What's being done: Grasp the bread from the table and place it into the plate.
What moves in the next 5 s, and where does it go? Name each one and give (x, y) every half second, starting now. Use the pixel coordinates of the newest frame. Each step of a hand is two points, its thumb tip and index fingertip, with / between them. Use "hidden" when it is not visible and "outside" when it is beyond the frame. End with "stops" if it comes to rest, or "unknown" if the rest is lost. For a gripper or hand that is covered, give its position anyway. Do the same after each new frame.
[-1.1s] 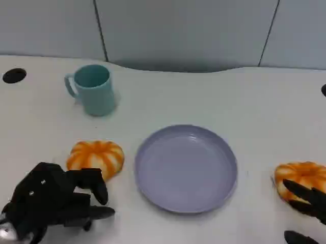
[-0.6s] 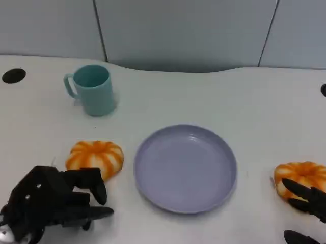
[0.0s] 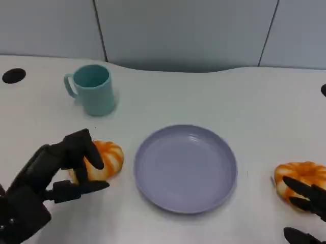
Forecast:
orange and white striped bread: (95, 162) (95, 162) (95, 162) (97, 162) (100, 162) (103, 153) (105, 139) (128, 128) (173, 131) (189, 144) (187, 148)
left robot hand: (109, 185)/(101, 168) (89, 195)/(113, 143) (90, 188)/(113, 138) (96, 179)/(111, 143) (99, 177)/(108, 146) (101, 171)/(108, 140) (102, 163)/(109, 128) (121, 155)/(130, 118) (159, 157)/(176, 121) (173, 164)/(194, 135) (166, 167)/(195, 143)

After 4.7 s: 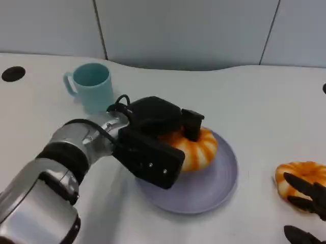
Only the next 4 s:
orange and white striped bread: (187, 148) (187, 148) (192, 142) (195, 136) (189, 151) (187, 155) stops
left robot hand: (172, 166)/(193, 140) (162, 168)/(196, 144) (157, 166)/(199, 141) (157, 162)/(200, 129) (155, 162)/(183, 146) (143, 143)/(176, 115) (117, 153)/(145, 119) (110, 176)/(122, 153) (108, 201)/(102, 192)

